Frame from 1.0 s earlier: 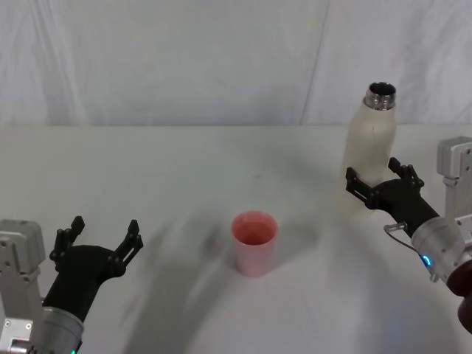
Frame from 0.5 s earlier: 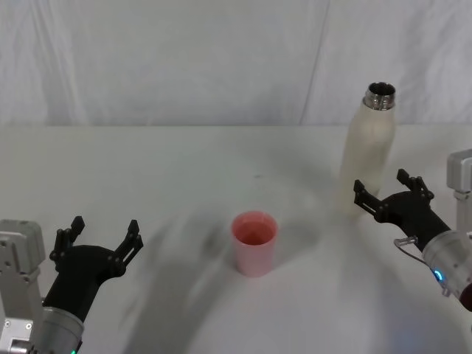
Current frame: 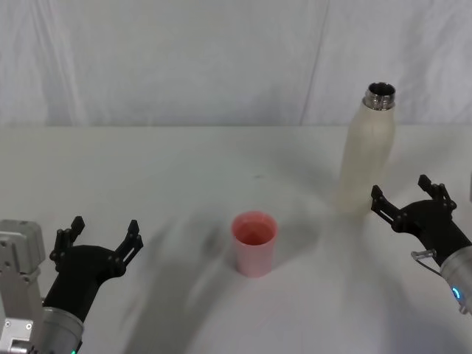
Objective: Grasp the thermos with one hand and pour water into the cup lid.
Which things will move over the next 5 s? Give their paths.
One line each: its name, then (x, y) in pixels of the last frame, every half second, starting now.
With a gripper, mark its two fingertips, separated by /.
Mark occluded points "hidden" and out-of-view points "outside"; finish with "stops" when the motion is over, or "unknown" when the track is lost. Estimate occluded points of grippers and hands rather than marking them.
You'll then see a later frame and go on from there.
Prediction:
robot's right gripper: (375, 185)/(420, 177) (370, 190)/(416, 182) (351, 206)/(395, 194) (345, 206)/(388, 192) (340, 207)/(381, 192) (335, 208)/(376, 193) (331, 208)/(371, 191) stops

